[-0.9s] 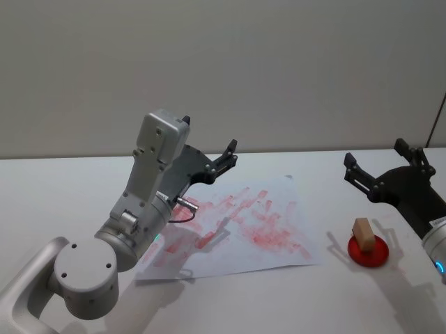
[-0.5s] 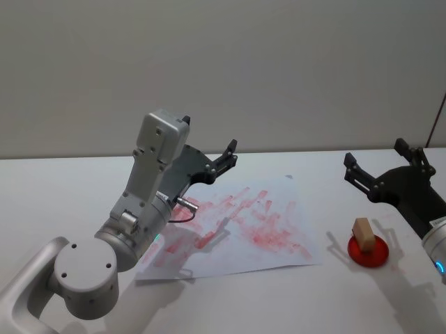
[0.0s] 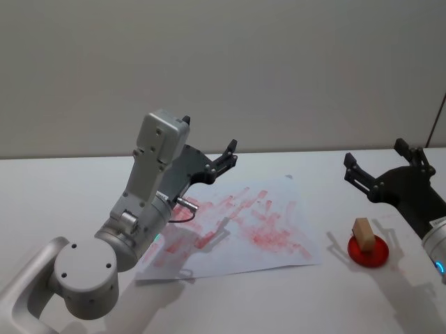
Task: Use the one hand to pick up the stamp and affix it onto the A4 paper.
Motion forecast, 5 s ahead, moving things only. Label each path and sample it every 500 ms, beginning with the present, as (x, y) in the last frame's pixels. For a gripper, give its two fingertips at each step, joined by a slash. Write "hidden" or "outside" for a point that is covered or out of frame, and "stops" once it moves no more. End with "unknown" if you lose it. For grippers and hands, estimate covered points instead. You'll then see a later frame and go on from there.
wooden stamp: (364, 235) (364, 235) (364, 235) (364, 235) (364, 235) (364, 235) (364, 234) (359, 229) (345, 206) (310, 184) (275, 196)
robot's right gripper: (348, 159)/(395, 145) (356, 166)/(404, 152) (379, 208)/(427, 197) (373, 230)/(419, 221) (354, 236)/(397, 224) (345, 234)/(380, 224) (351, 231)/(367, 226) (354, 230)/(363, 227) (341, 201)/(350, 197) (304, 179)/(312, 174) (267, 196)/(274, 191)

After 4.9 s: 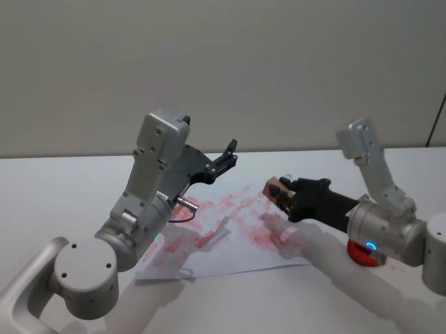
wooden stamp: (278, 191) (263, 213) (250, 228) (251, 216) (273, 185) (319, 179) (350, 197) (363, 217) (368, 228) (367, 234) (367, 239)
white paper with red marks: (228, 228) (226, 229) (223, 229) (223, 221) stops
robot's right gripper: (273, 190)/(280, 185) (252, 221)/(258, 216) (244, 230)/(249, 225) (245, 217)/(250, 211) (263, 178)/(270, 173) (311, 171)/(319, 167) (359, 200)/(368, 197) (364, 216)/(373, 212) (361, 227)/(369, 224) (359, 231)/(369, 227) (348, 236)/(377, 225)

